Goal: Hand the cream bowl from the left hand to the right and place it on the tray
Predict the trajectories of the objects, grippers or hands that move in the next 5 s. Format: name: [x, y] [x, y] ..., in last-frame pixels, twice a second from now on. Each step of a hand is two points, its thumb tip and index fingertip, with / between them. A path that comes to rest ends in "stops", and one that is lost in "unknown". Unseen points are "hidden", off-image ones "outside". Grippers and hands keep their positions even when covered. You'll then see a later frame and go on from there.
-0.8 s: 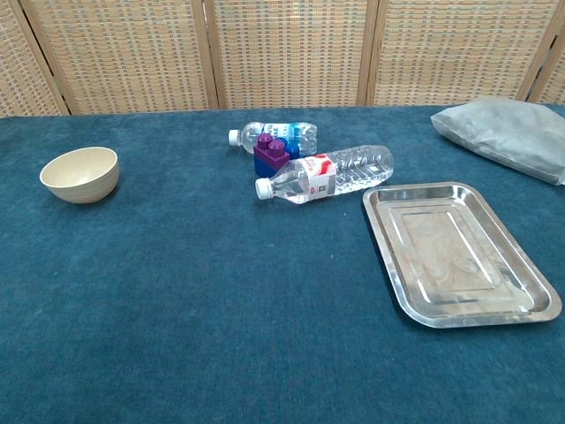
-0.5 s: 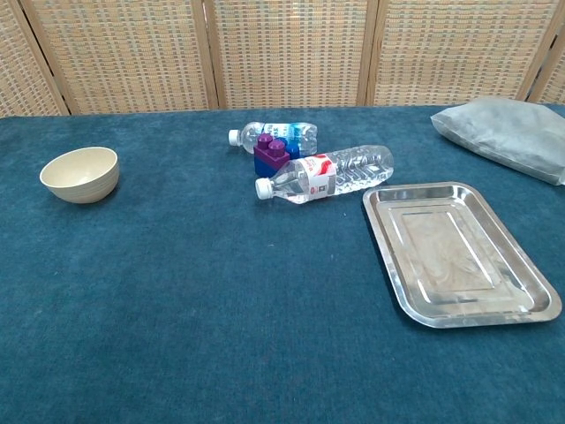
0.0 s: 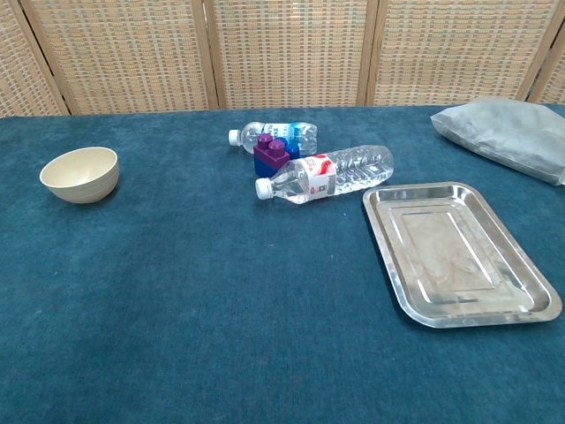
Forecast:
cream bowl: [80, 175] [80, 175] [86, 170] [133, 146] [293, 225] [290, 256] [290, 256] [290, 256] [290, 256] [289, 257] [283, 248]
left robot hand: outside [43, 204]/[65, 163] [64, 185]/[69, 172] [105, 164]/[109, 153] [246, 237]/[253, 230] [230, 286]/[300, 234] [126, 183]/[180, 75] outside outside outside outside
right robot hand: outside outside outside outside outside outside outside outside [391, 295]/[306, 241] [349, 295]/[310, 268] [322, 276]/[320, 269]

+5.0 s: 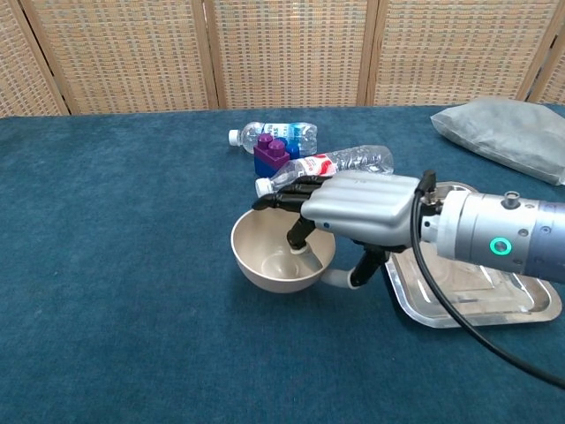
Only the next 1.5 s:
cream bowl: [283, 248] [395, 214] [446, 213] [454, 225]
right robot hand: [322, 276]/[320, 269] [431, 242]/[429, 235] [488, 239]/[455, 216] [534, 233]/[468, 154]

